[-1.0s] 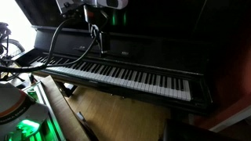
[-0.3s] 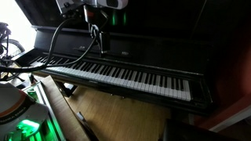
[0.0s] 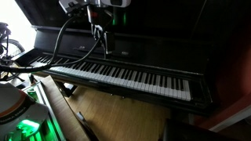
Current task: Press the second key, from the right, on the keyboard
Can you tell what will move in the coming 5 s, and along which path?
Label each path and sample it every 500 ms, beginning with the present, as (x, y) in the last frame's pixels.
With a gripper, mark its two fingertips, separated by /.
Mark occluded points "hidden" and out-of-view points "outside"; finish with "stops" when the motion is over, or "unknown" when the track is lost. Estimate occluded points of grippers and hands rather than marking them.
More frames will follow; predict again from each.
gripper: (107, 58)/(99, 48) (134, 65)/(121, 57) (142, 71)/(127, 62) (145, 74)/(129, 65) (164, 83)/(145, 76) (167, 83)/(148, 76) (168, 83)/(149, 76) (185, 90)/(165, 83) (186, 91)/(173, 87) (185, 94)/(183, 93) (185, 94)/(185, 94)

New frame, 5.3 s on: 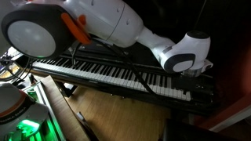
gripper: (185, 94)/(185, 94) (184, 95)/(184, 95) (184, 95)/(184, 95) (183, 96)/(183, 96) (183, 96)/(183, 96) (185, 95)/(185, 95) (191, 89)/(188, 88) (195, 85)/(181, 83) (192, 81)/(173, 78) (186, 80)/(168, 76) (186, 77)/(166, 74)

